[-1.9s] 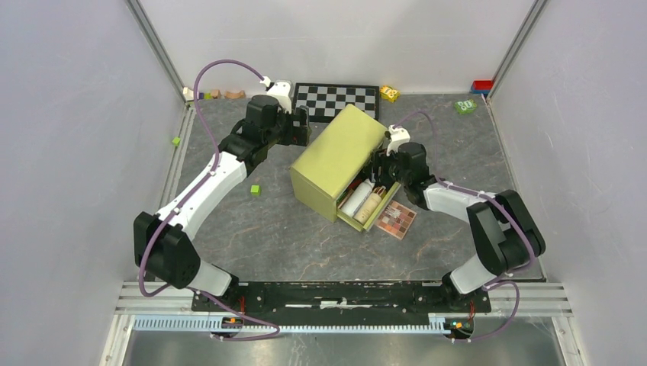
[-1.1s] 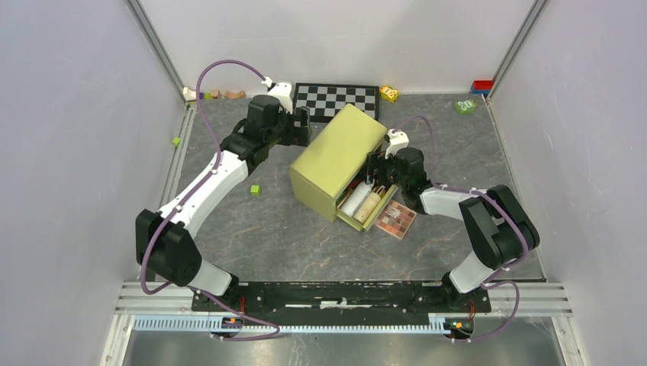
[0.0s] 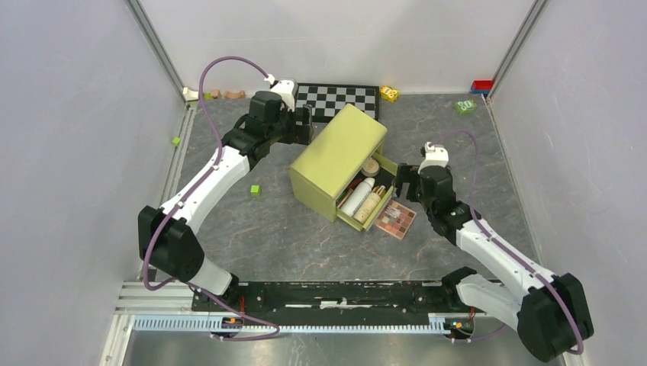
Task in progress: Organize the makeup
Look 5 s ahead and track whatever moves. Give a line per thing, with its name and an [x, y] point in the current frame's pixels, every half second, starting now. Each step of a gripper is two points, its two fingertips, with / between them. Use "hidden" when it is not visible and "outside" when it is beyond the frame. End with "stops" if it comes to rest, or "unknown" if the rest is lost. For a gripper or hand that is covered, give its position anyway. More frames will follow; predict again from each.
green drawer box: [342, 166] [342, 166] [342, 166] [342, 166] [342, 166] [342, 166] [338, 161] [331, 149] stops
eyeshadow palette: [396, 219] [396, 219] [396, 219] [396, 219] [396, 219] [396, 219] [396, 219] [394, 219] [388, 220] [382, 223] [375, 226]
round beige jar: [371, 168] [371, 168] [371, 168] [371, 168] [371, 168] [371, 168] [367, 166] [357, 163] stops
robot's left gripper: [285, 126]/[312, 130] [282, 130]/[310, 134] [279, 134]/[307, 138] [279, 135]/[306, 139] [305, 150]/[334, 163] [314, 171]/[341, 188] [304, 166]/[330, 181] [268, 153]/[296, 161] [300, 178]/[328, 191] [323, 216]/[346, 231] [326, 218]/[351, 230]
robot's right gripper: [395, 181]/[423, 182] [407, 205]/[435, 210] [392, 212]/[416, 212] [382, 216]/[402, 213] [401, 192]/[427, 191] [402, 193]/[428, 192] [404, 195]/[431, 195] [402, 201]/[428, 201] [393, 211]/[416, 209] [392, 216]/[414, 213] [379, 231]/[401, 222]

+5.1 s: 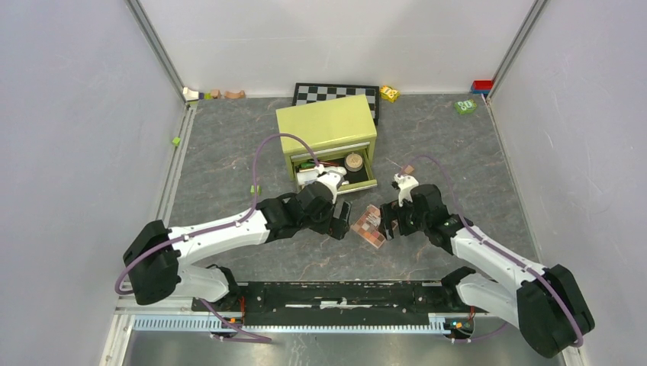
eyeshadow palette: [373, 226] [371, 228] [367, 231] [358, 236] [351, 241] [351, 243] [346, 245] stops
robot's left gripper: [322, 216]/[348, 226] [300, 210]/[327, 213] [297, 210]/[324, 213] [296, 210]/[323, 212] [296, 215]/[323, 216] [307, 220]/[332, 220] [315, 233]/[339, 233] [314, 236]/[338, 236] [322, 243]/[345, 243] [328, 248]/[349, 248] [328, 248]/[352, 246]
robot's right gripper: [379, 229]/[401, 219] [370, 230]/[389, 215] [364, 236]/[382, 220] [355, 243]/[377, 229] [345, 247]/[369, 236] [356, 231]/[381, 222] [349, 253]/[368, 239] [347, 258]/[368, 244] [351, 243]/[376, 237] [352, 241]/[374, 238] [354, 241]/[370, 242]

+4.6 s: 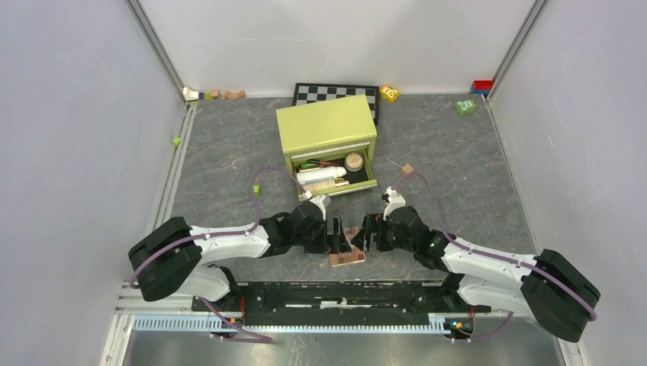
robot's left gripper: [328, 249]/[350, 249] [328, 248]/[352, 245] [317, 245]/[343, 241] [322, 246]/[346, 246] [329, 248]/[348, 249] [331, 246]/[350, 247] [333, 239]/[351, 241] [331, 230]/[351, 230] [325, 240]/[347, 240] [327, 243]/[347, 243] [329, 245]/[348, 246]
robot's right gripper: [352, 242]/[373, 239] [353, 243]/[367, 244] [353, 257]/[361, 258] [359, 247]/[368, 248] [354, 244]/[362, 245] [357, 245]/[365, 246] [356, 240]/[365, 241] [354, 233]/[363, 233] [349, 244]/[360, 246] [357, 245]/[370, 247] [350, 247]/[362, 250]

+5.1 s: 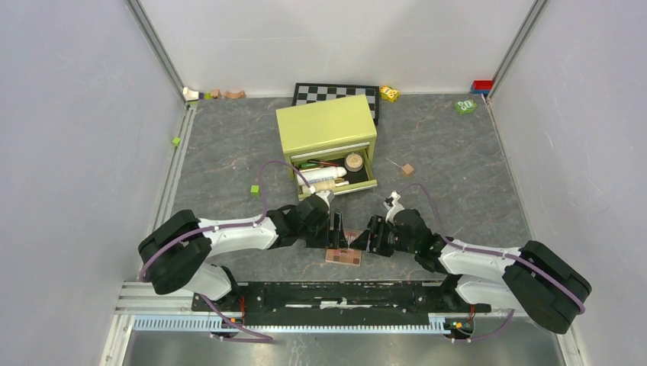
eyeshadow palette: [344, 248] [345, 245] [345, 245] [344, 244] [343, 242] [344, 240] [346, 234] [349, 229] [349, 219] [347, 207] [345, 199]
robot's left gripper: [329, 245]/[348, 246] [329, 243]/[348, 244] [321, 233]/[341, 233] [316, 245]/[336, 244] [327, 242]/[345, 241] [328, 237]/[347, 235] [331, 231]/[350, 230] [334, 226]/[352, 225] [334, 213]/[353, 212] [333, 197]/[352, 195] [331, 190]/[350, 188]
robot's right gripper: [350, 246]/[362, 249] [348, 239]/[361, 240] [349, 238]/[364, 238] [350, 241]/[364, 243] [346, 242]/[359, 244] [346, 240]/[359, 242] [348, 234]/[362, 236] [349, 231]/[363, 232] [348, 220]/[363, 221] [346, 209]/[361, 210] [344, 202]/[358, 204]

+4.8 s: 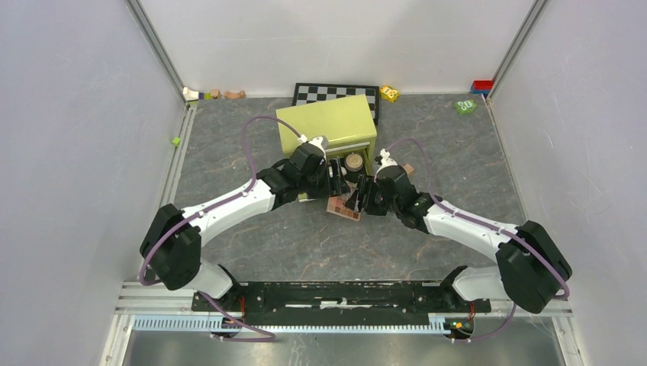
green drawer box: [329, 146] [329, 146] [329, 146] [329, 146] [329, 146] [329, 146] [329, 146] [328, 148] [328, 155] stops
eyeshadow palette: [346, 202] [343, 193] [341, 185] [339, 179] [338, 177] [338, 177] [338, 177] [343, 177] [354, 178] stops
robot's left gripper: [332, 193]/[351, 190] [329, 185]/[348, 182] [324, 182]/[342, 178] [323, 176]/[343, 170] [317, 172]/[340, 170] [295, 86]/[323, 88] [287, 101]/[308, 102] [290, 111]/[308, 113] [283, 134]/[301, 136] [286, 143]/[304, 145] [287, 143]/[303, 145]
robot's right gripper: [345, 204]/[359, 206] [341, 197]/[356, 199] [340, 179]/[354, 181] [341, 170]/[356, 173] [345, 158]/[360, 159] [356, 165]/[372, 165] [366, 179]/[384, 178] [368, 182]/[385, 182] [372, 191]/[388, 192] [371, 187]/[386, 190] [364, 181]/[376, 183]

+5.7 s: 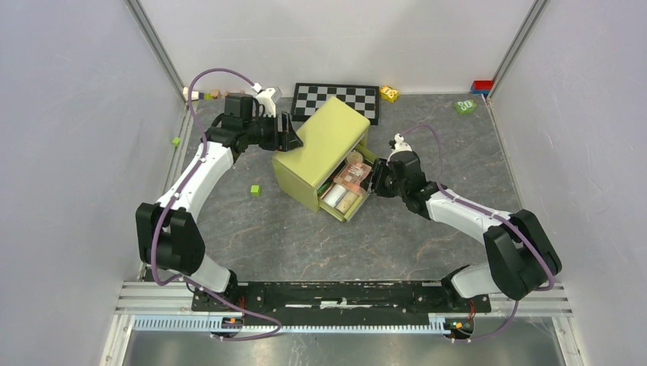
eyeshadow palette: [354, 176] [352, 175] [351, 173] [355, 170] [358, 170] [358, 170] [353, 167] [348, 165] hidden hidden [339, 160]
robot's right gripper: [361, 184]/[372, 185] [363, 177]/[374, 179] [357, 178]/[368, 180] [361, 170]/[373, 171] [383, 178]/[397, 180] [378, 197]/[392, 199] [365, 199]/[377, 201] [344, 176]/[354, 178] [338, 172]/[349, 174] [354, 174]/[367, 176] [339, 179]/[351, 181]

